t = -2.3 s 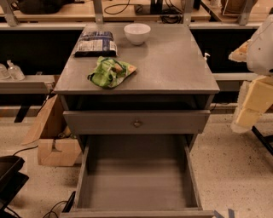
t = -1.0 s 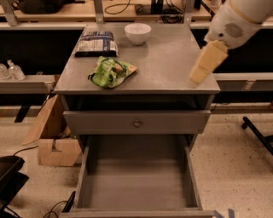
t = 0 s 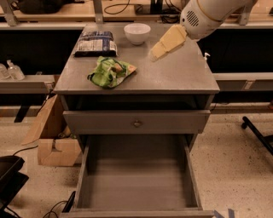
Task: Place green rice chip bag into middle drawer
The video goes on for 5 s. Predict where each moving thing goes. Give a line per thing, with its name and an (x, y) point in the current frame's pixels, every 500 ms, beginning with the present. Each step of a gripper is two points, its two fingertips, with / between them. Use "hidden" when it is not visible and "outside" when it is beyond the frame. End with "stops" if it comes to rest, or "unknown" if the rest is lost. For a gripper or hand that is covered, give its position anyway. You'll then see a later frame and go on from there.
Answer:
green rice chip bag: (111, 72) (111, 72) (111, 72) (111, 72) (111, 72) (110, 74) (110, 74) (110, 74) (110, 74) (114, 72) (123, 64)
robot gripper: (151, 58)/(194, 39) (142, 51)/(190, 38) (119, 40)/(173, 36) (96, 43)/(152, 44) (83, 59)/(138, 58) (84, 75)/(131, 75) (88, 81)/(128, 81) (92, 81)/(126, 82) (93, 80)/(125, 81) (98, 77)/(126, 77) (110, 72)/(136, 71)

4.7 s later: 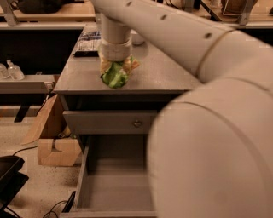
green rice chip bag: (117, 69) (126, 61) (125, 63) (120, 99) (114, 115) (107, 129) (96, 161) (99, 168) (103, 170) (105, 171) (105, 172)
robot gripper: (103, 75)/(128, 74) (114, 71)/(140, 69) (112, 78)/(135, 72) (108, 113)/(129, 106) (103, 129)/(122, 120) (96, 143)/(115, 134) (87, 174)/(104, 166) (89, 179)/(105, 171) (94, 180)/(108, 172) (96, 180)/(110, 173) (96, 180)/(110, 173)

